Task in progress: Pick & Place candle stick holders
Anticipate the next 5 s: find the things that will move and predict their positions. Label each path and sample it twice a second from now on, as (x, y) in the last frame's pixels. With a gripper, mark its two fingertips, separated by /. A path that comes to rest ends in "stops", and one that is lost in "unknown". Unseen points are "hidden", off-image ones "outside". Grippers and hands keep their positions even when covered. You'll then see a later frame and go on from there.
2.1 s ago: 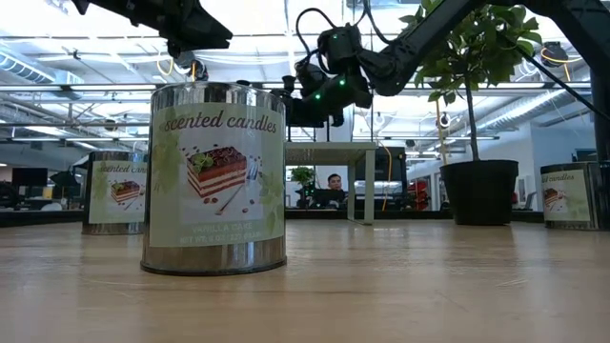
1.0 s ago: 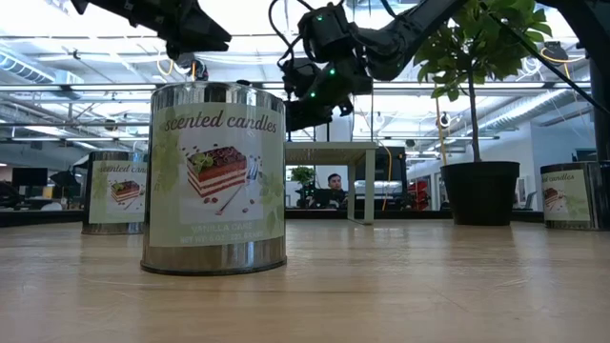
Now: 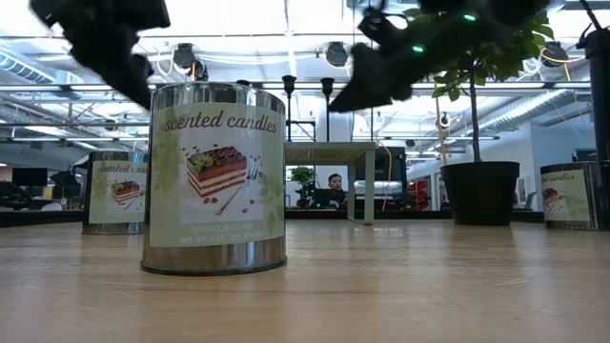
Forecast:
silver scented candle tin: (117, 192) (120, 191) (123, 190) (145, 161) (220, 57) (215, 91) hidden hidden hidden hidden hidden
robot's left gripper: (156, 115)/(148, 108) (129, 153)/(118, 151) (113, 176)/(103, 177) (146, 141)/(146, 141) (225, 25)/(225, 25) (232, 88)/(233, 87) (237, 110)/(238, 110) (238, 110)/(240, 109) (242, 108)/(244, 107) (243, 95)/(244, 94) (248, 81)/(249, 78)
robot's right gripper: (332, 107)/(340, 108) (348, 95)/(351, 102) (348, 94)/(351, 101) (347, 91)/(350, 98) (346, 86)/(349, 94) stops

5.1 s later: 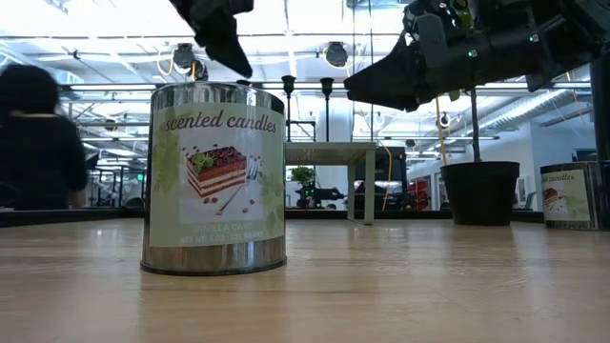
silver scented candle tin: (215, 179) (215, 179) (215, 179) (218, 179) (242, 182) (271, 188) (299, 138) (297, 99) (287, 111) (285, 119) (286, 119)
robot's left gripper: (250, 77)/(250, 73) (243, 25)/(226, 7) (169, 47)/(128, 32) (199, 104)/(155, 93) (215, 135)/(184, 131) (256, 148)/(255, 148) (299, 107)/(299, 107) (306, 68)/(306, 68) (295, 89)/(295, 89) (298, 102)/(299, 102) (301, 101)/(302, 99)
robot's right gripper: (348, 84)/(350, 95) (349, 88)/(351, 97) (349, 90)/(352, 100) (349, 92)/(352, 102) (350, 95)/(353, 105) (350, 96)/(353, 105) (351, 97)/(353, 107) (353, 110)/(356, 117) stops

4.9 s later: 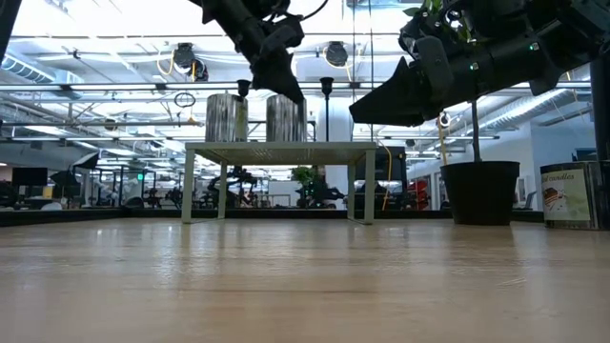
silver scented candle tin: (578, 195) (578, 195) (578, 195) (578, 195) (578, 195) (578, 195) (578, 195) (550, 178) (442, 124) (345, 86) (342, 103)
robot's left gripper: (300, 101)/(301, 100) (300, 99)/(302, 98) (298, 87)/(299, 86) (286, 38)/(288, 35) (287, 36)/(288, 33) (287, 36)/(288, 33) (286, 37)/(287, 34) (278, 34)/(279, 30) (264, 10)/(263, 4) (239, 25)/(239, 20) (236, 21)/(236, 16)
robot's right gripper: (354, 110)/(356, 118) (363, 78)/(363, 89) (414, 72)/(415, 84) (469, 123)/(472, 129) (526, 131)/(532, 134) (557, 162)/(564, 159) (565, 166)/(568, 164) (581, 165)/(581, 165) (445, 94)/(445, 94) (339, 42)/(339, 42) (341, 96)/(341, 96)

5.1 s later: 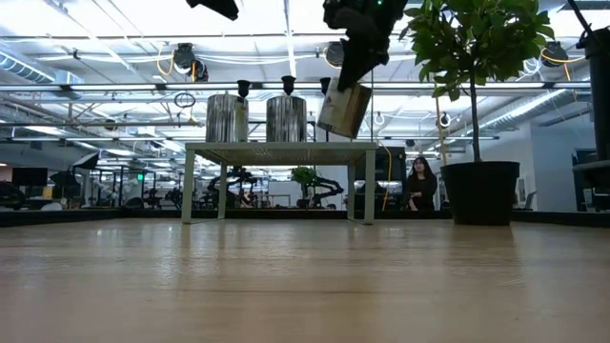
silver scented candle tin: (344, 109) (348, 108) (345, 117) (347, 118) (347, 118) (347, 118) (347, 118) (336, 119) stops
robot's left gripper: (236, 20)/(236, 16) (236, 20)/(236, 15) (237, 20)/(236, 15) (237, 20)/(237, 15) (237, 19)/(236, 15) outside outside outside outside (152, 43)/(152, 39) (159, 79)/(156, 77)
robot's right gripper: (342, 92)/(342, 92) (348, 94)/(348, 94) (344, 102)/(344, 102) (336, 99)/(338, 101) (328, 72)/(332, 78) (375, 85)/(377, 87) (370, 120)/(371, 120) (357, 113)/(357, 113) (369, 77)/(369, 77) (411, 48)/(411, 48) (463, 40)/(462, 40)

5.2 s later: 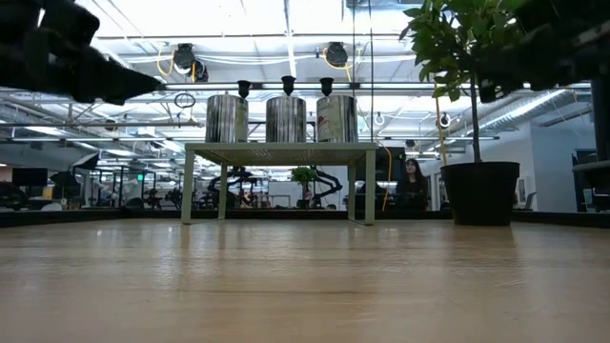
robot's left gripper: (162, 85)/(157, 83) (161, 98)/(157, 97) (157, 102)/(151, 100) stops
robot's right gripper: (472, 57)/(472, 57) (497, 71)/(497, 71) (500, 79)/(500, 79) stops

